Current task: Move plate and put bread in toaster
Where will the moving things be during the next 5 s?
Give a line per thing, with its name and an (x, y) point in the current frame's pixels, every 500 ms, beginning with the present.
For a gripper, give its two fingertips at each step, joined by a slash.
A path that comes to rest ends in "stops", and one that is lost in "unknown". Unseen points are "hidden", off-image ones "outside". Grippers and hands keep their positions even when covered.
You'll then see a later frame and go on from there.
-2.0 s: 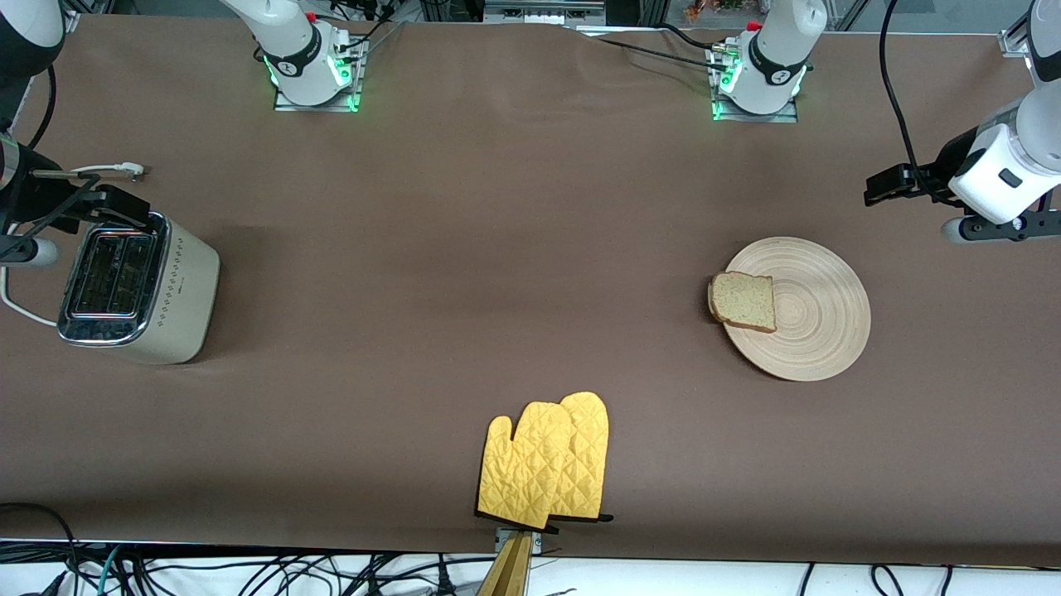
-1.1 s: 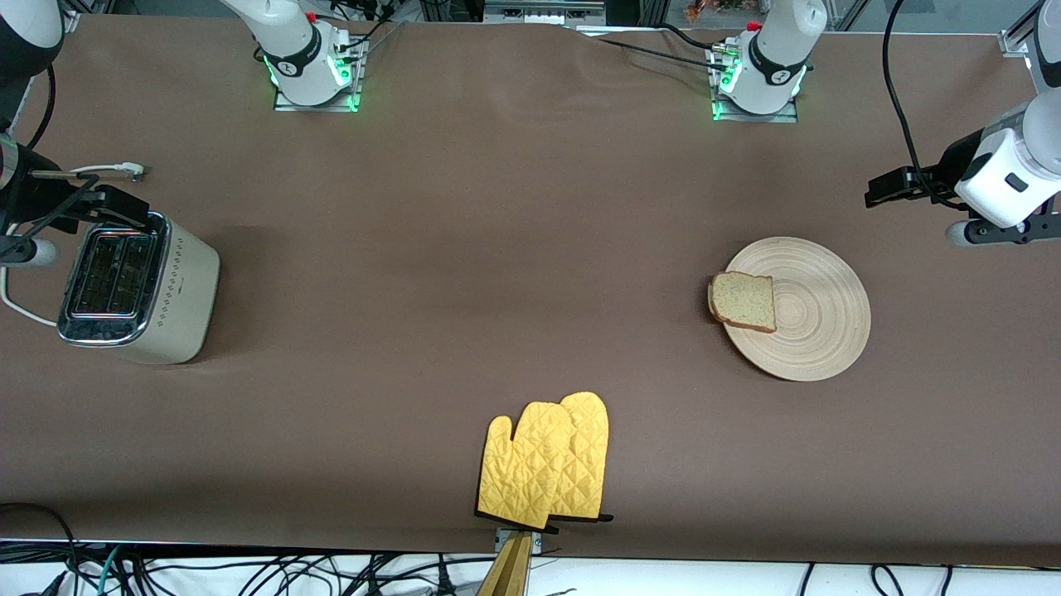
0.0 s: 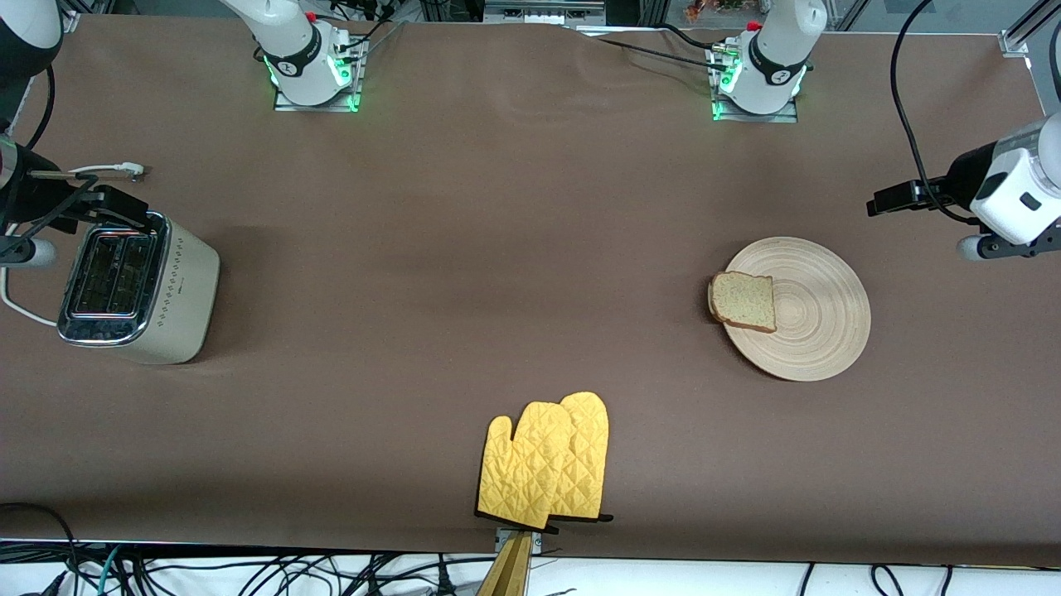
round wooden plate: (796, 308) (796, 308) (796, 308) (796, 308) (796, 308) (796, 308) (796, 308) (796, 308) (793, 309) (779, 313) (742, 322)
slice of bread: (743, 300) (743, 300) (743, 300) (743, 300) (743, 300) (743, 300) (743, 300) (743, 300) (740, 305) (726, 310) (687, 318)
robot's left gripper: (871, 209)/(926, 203) (898, 219)/(944, 218) (920, 231)/(956, 232) (917, 245)/(938, 247) (884, 258)/(892, 261) (868, 271)/(872, 272) (866, 286)/(869, 287) (849, 293)/(851, 292) (844, 293)/(844, 293) (834, 296)/(834, 297) (802, 304)/(802, 305)

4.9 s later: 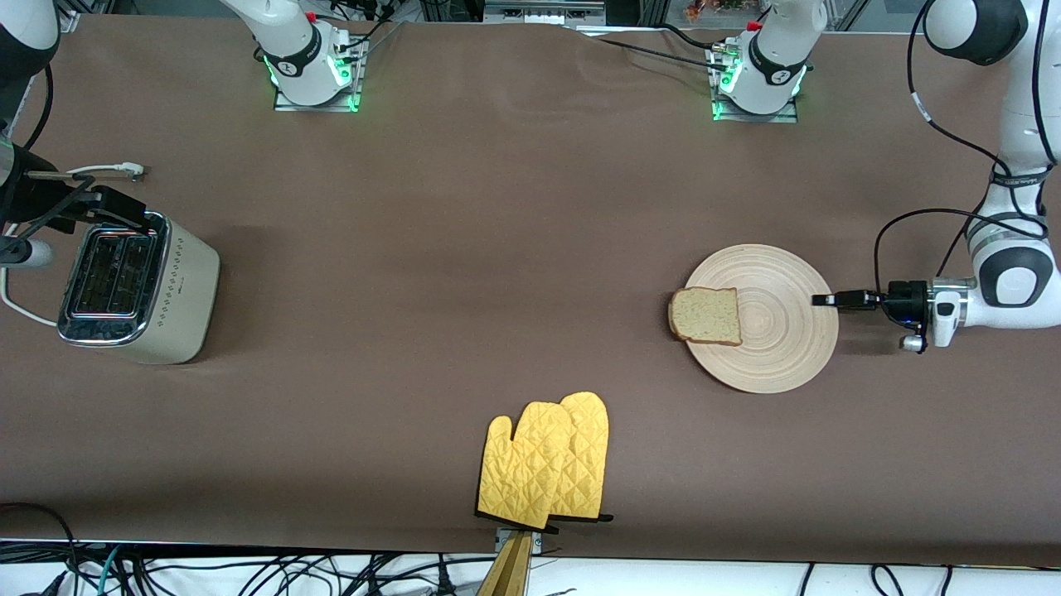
round wooden plate: (759, 318) (694, 332) (594, 331) (535, 323) (487, 318) stops
slice of bread: (705, 315) (641, 327) (541, 328) (484, 321) (438, 318) stops
robot's left gripper: (813, 300)/(814, 301) (752, 315)/(752, 316) (649, 315)/(650, 316) (555, 301)/(557, 302) (543, 301)/(545, 301) (562, 322)/(573, 325) (649, 300)/(680, 309) (787, 209)/(846, 223) (864, 206)/(934, 213) (875, 211)/(942, 218) (874, 210)/(941, 217)
robot's right gripper: (74, 227)/(143, 228) (74, 227)/(143, 228) (74, 227)/(143, 228) (74, 227)/(143, 229) (74, 227)/(142, 229) (73, 227)/(142, 229) (73, 227)/(141, 229) (87, 236)/(153, 237) (98, 245)/(163, 246) (155, 269)/(217, 265) (266, 302)/(315, 303)

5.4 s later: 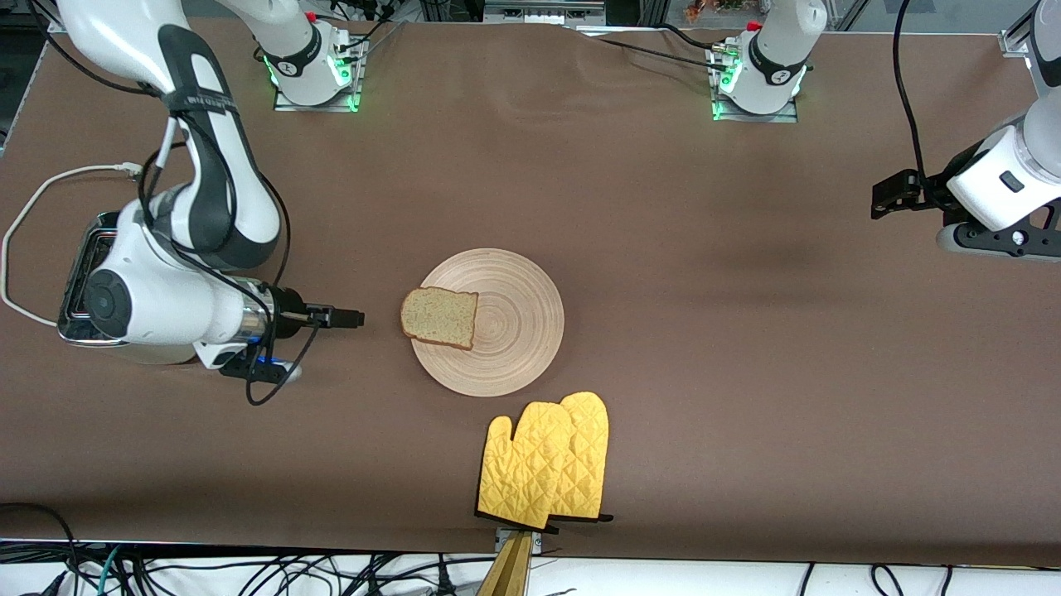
slice of bread: (439, 316) (439, 316) (439, 316) (439, 316) (439, 316) (439, 316) (439, 316) (428, 318) (393, 325) (357, 332) (258, 325)
robot's right gripper: (320, 315)/(362, 319) (356, 321)/(395, 327) (379, 320)/(418, 324) (391, 311)/(427, 318) (391, 304)/(426, 312) (393, 303)/(425, 310) (410, 304)/(418, 306) (411, 306)/(416, 307) (404, 316)/(408, 317) (344, 319)/(348, 319) (228, 311)/(233, 312)

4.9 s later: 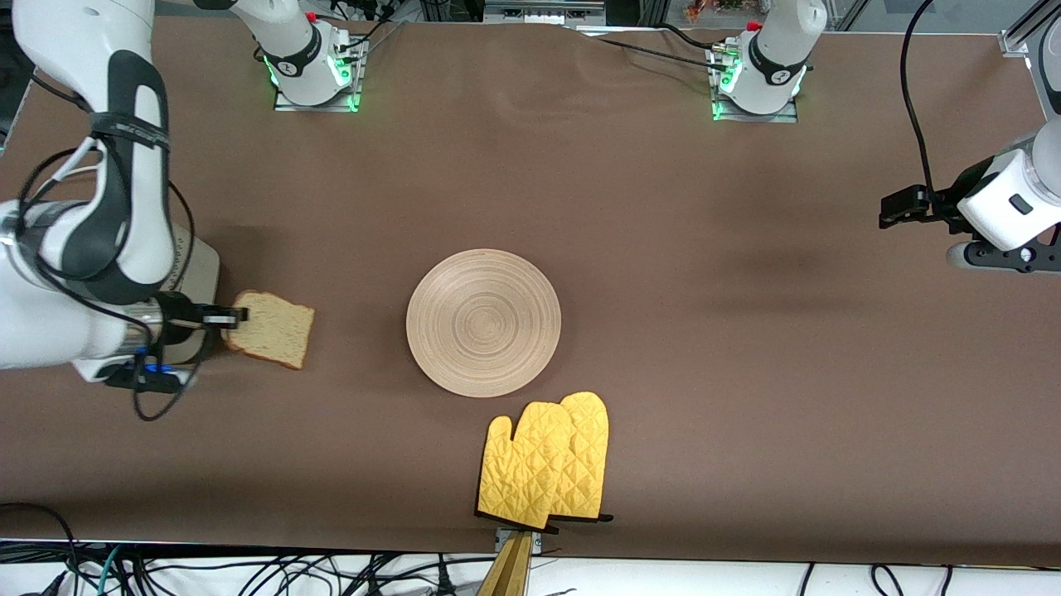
slice of bread: (270, 329) (168, 294) (98, 273) (88, 286) (80, 284) (84, 280) (92, 273) (96, 265) (99, 260) (102, 266) (113, 273)
robot's left gripper: (884, 221)/(948, 226) (884, 222)/(948, 226) (878, 223)/(941, 228) (878, 224)/(941, 228) (879, 224)/(941, 228) (880, 224)/(943, 228) (880, 225)/(943, 228) (887, 225)/(949, 228) (906, 220)/(969, 220) (969, 183)/(1043, 178) (983, 179)/(1058, 172)
robot's right gripper: (241, 313)/(245, 313) (133, 277)/(138, 277) (55, 254)/(62, 254) (48, 269)/(55, 268) (39, 267)/(46, 267) (44, 262)/(51, 262) (55, 251)/(61, 251) (61, 242)/(67, 242) (59, 238)/(64, 238) (74, 252)/(80, 252) (105, 264)/(110, 264)

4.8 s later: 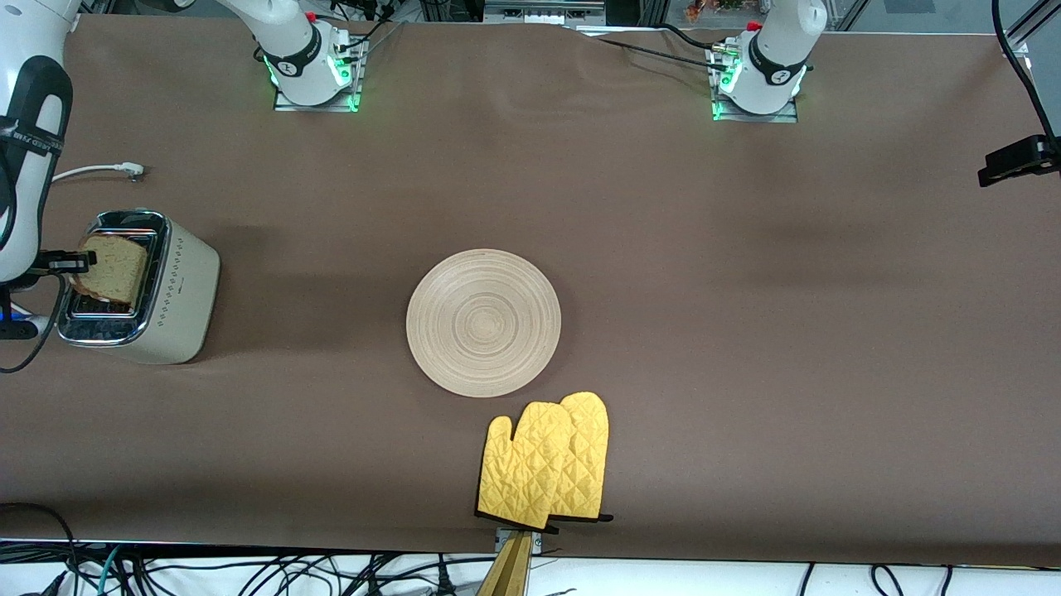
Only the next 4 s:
robot's left gripper: (983, 178)/(1059, 172) (981, 179)/(1056, 173) (981, 180)/(1058, 172) (958, 218)/(1029, 213) (937, 227)/(1004, 225) (929, 227)/(994, 226) stops
robot's right gripper: (88, 258)/(94, 258) (122, 274)/(127, 274) (118, 277)/(138, 278) (72, 293)/(125, 292) (30, 273)/(88, 269) (80, 282)/(139, 271) (99, 286)/(158, 272) (56, 289)/(123, 270) (22, 264)/(93, 248)

